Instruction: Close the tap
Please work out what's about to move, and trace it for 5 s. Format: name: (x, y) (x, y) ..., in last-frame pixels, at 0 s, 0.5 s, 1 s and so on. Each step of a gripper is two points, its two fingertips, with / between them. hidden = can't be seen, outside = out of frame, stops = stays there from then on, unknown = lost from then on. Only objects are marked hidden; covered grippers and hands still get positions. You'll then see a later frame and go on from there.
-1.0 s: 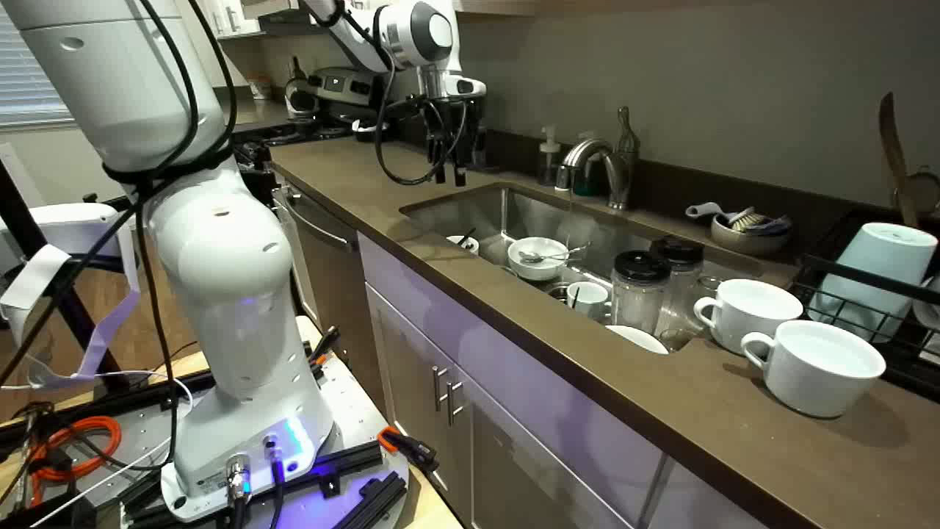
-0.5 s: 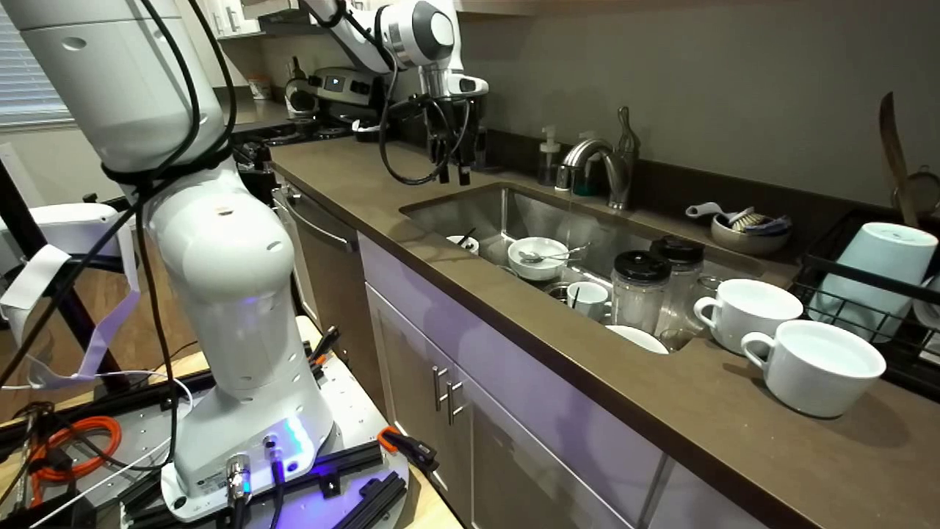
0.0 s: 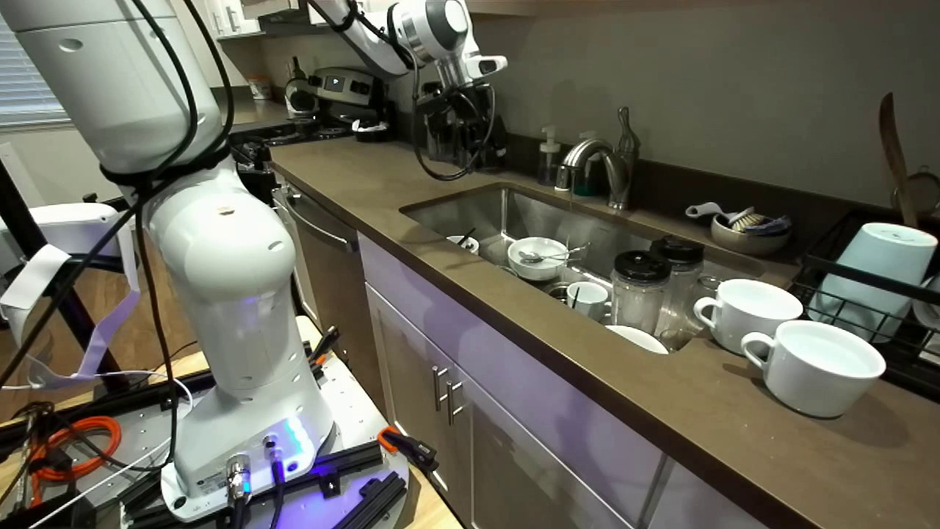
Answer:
gripper: (502, 168)/(481, 168) (547, 128)/(521, 136) (580, 82)/(552, 95) (587, 79)/(559, 90) (582, 75)/(554, 78) (594, 61)/(565, 55) (590, 96)/(569, 85) (596, 85)/(587, 81) (608, 78)/(607, 78) (618, 83)/(617, 83) (628, 94)/(627, 94)

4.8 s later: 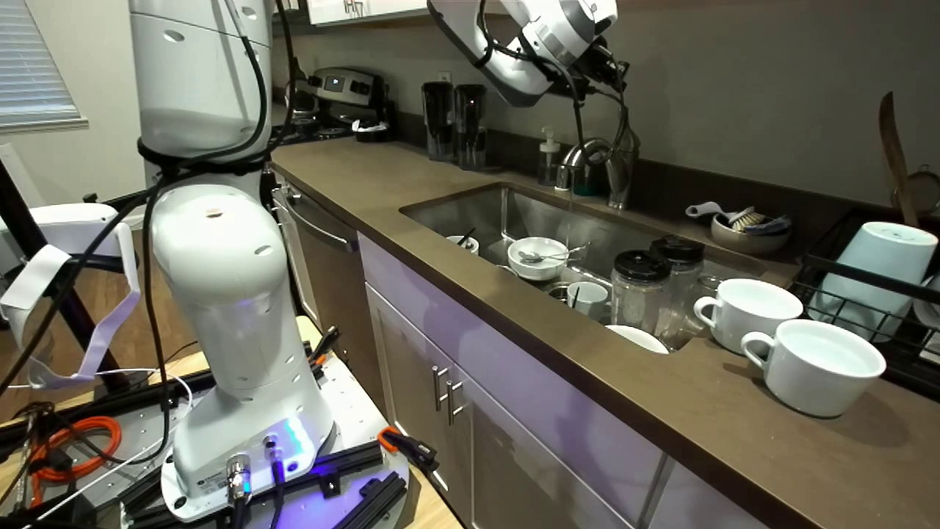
gripper: (623, 88)/(623, 88) (633, 100)/(633, 100) (636, 103)/(636, 103) (635, 106)/(634, 106) (634, 107)/(634, 107) (629, 112)/(629, 112) (621, 110)/(621, 110) (597, 111)/(597, 111) (564, 113)/(564, 113) (538, 100)/(538, 99) (524, 81)/(524, 81)

